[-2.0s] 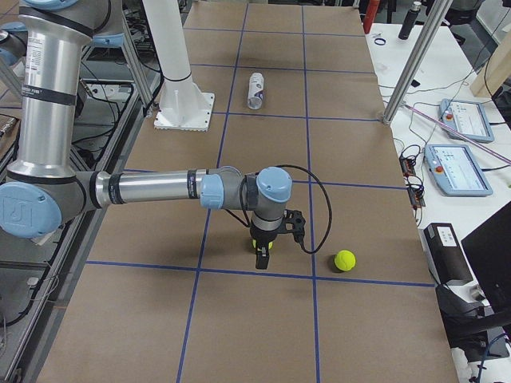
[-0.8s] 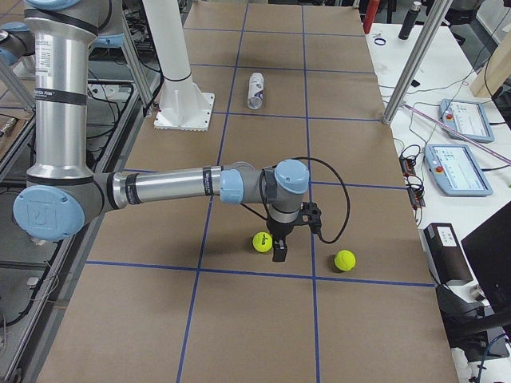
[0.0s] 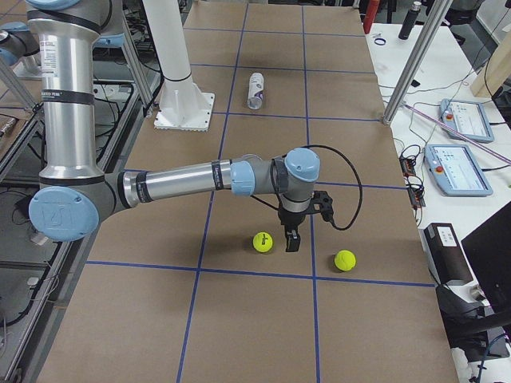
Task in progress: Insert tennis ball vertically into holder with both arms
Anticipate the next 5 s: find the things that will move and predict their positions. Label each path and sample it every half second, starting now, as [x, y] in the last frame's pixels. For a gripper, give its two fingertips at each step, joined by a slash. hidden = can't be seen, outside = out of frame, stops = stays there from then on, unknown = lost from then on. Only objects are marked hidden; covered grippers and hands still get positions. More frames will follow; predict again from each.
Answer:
robot's left gripper: outside/[296, 5] [317, 19]/[305, 24] [314, 49]/[299, 53] [292, 77]/[275, 79] [274, 90]/[256, 90] [265, 97]/[248, 97] [263, 101]/[246, 100] [262, 104]/[245, 103] [262, 106]/[245, 106] [262, 107]/[247, 107] [263, 105]/[249, 105]

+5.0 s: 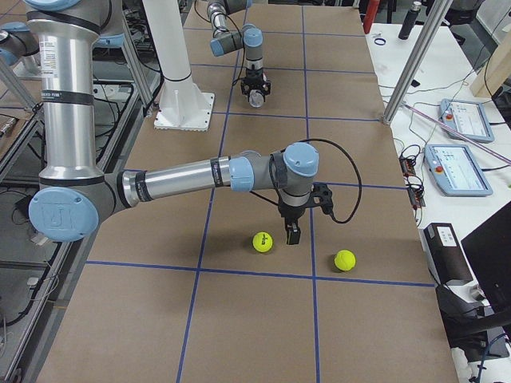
clear tennis ball can: [256, 91] [261, 84] [265, 77] [277, 75] [294, 75] [304, 80] [302, 89] [296, 95] [293, 97] stops
robot's left gripper: [263, 104]/[249, 104] [269, 90]/[254, 92] [274, 77]/[257, 80] [288, 67]/[272, 71] [307, 58]/[292, 64] [318, 70]/[304, 76] [314, 75]/[300, 80] [306, 83]/[293, 88] [303, 86]/[289, 90] stops

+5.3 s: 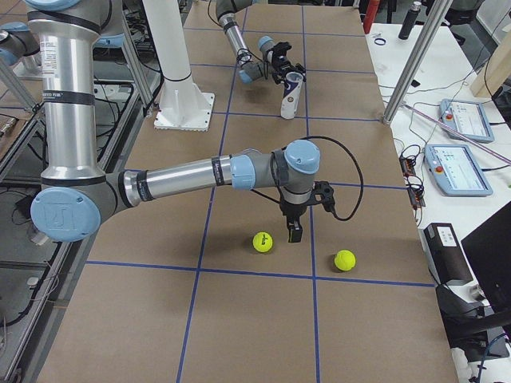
yellow tennis ball with logo: [263, 242] [263, 242] [263, 242] [263, 242] [263, 242] [263, 242] [264, 239] [267, 236] [272, 224] [290, 179] [300, 135]
robot's left gripper: [303, 83]/[287, 89] [302, 86]/[287, 93] [303, 87]/[287, 94] [300, 90]/[284, 97] [299, 91]/[283, 97] stops
robot's right gripper: [286, 216]/[292, 241] [286, 216]/[292, 241] [286, 216]/[291, 241] [283, 213]/[287, 236] [282, 214]/[284, 236] [275, 227]/[275, 249] [263, 232]/[264, 254] [261, 234]/[262, 251] [269, 221]/[270, 236] [288, 174]/[289, 188] [300, 127]/[300, 139]

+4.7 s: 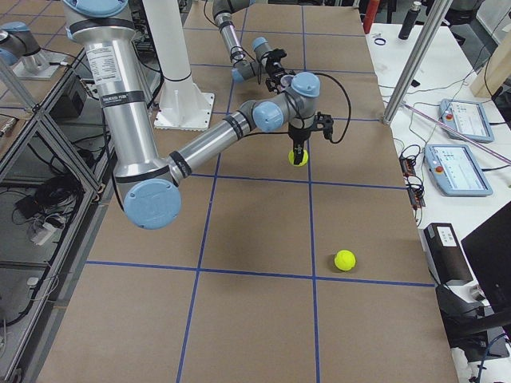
yellow tennis ball with logo: [299, 157] [301, 114] [298, 94] [296, 76] [292, 71] [287, 86] [284, 111] stops
robot's right gripper: [296, 150]/[296, 164] [299, 108]/[298, 120] [298, 78]/[295, 90] [297, 62]/[293, 73] [292, 63]/[288, 73] [293, 61]/[288, 73] [293, 60]/[288, 73] [298, 72]/[296, 85] [316, 103]/[320, 117] [344, 155]/[354, 172] [354, 210]/[367, 229]

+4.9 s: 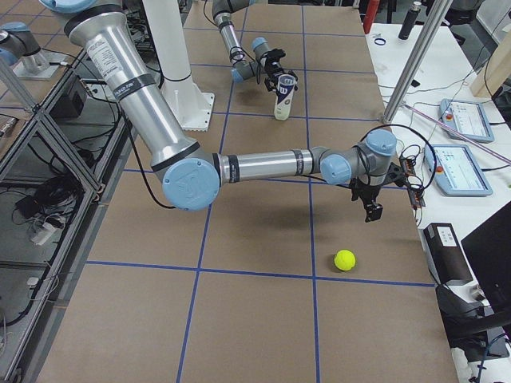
yellow tennis ball: [345, 260] [345, 260] [345, 260] [348, 257] [352, 253] [358, 234] [351, 191] [332, 147] [314, 103] [297, 79] [290, 82]
robot's right gripper: [355, 201]/[368, 220] [350, 229]/[364, 248] [343, 246]/[358, 262] [337, 256]/[352, 270] [342, 256]/[353, 267] [352, 231]/[362, 244] [352, 183]/[357, 198] [338, 135]/[338, 150] [312, 97]/[309, 109] [294, 75]/[291, 85] [288, 69]/[285, 79]

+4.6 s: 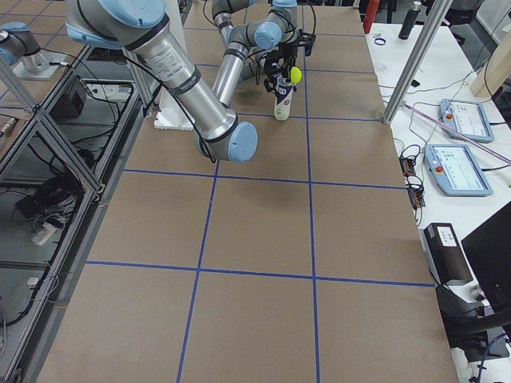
yellow tennis ball: [293, 75] [290, 84] [286, 93] [283, 100] [283, 100] hidden hidden hidden hidden [282, 101] [282, 101]
robot's left gripper: [294, 93]/[278, 99] [294, 93]/[278, 99] [294, 93]/[278, 99] [294, 93]/[278, 99] [294, 92]/[278, 98] [295, 89]/[279, 95] [293, 81]/[277, 87] [290, 78]/[273, 83] [291, 74]/[274, 79] [304, 58]/[289, 65] [322, 37]/[310, 44]
robot's right gripper: [292, 73]/[288, 83] [288, 67]/[285, 77] [289, 65]/[285, 76] [289, 62]/[284, 76] [293, 70]/[290, 84] [308, 102]/[310, 116] [316, 129]/[321, 145] [319, 145]/[326, 162] [321, 155]/[329, 174] [326, 202]/[334, 224] [315, 246]/[321, 273]

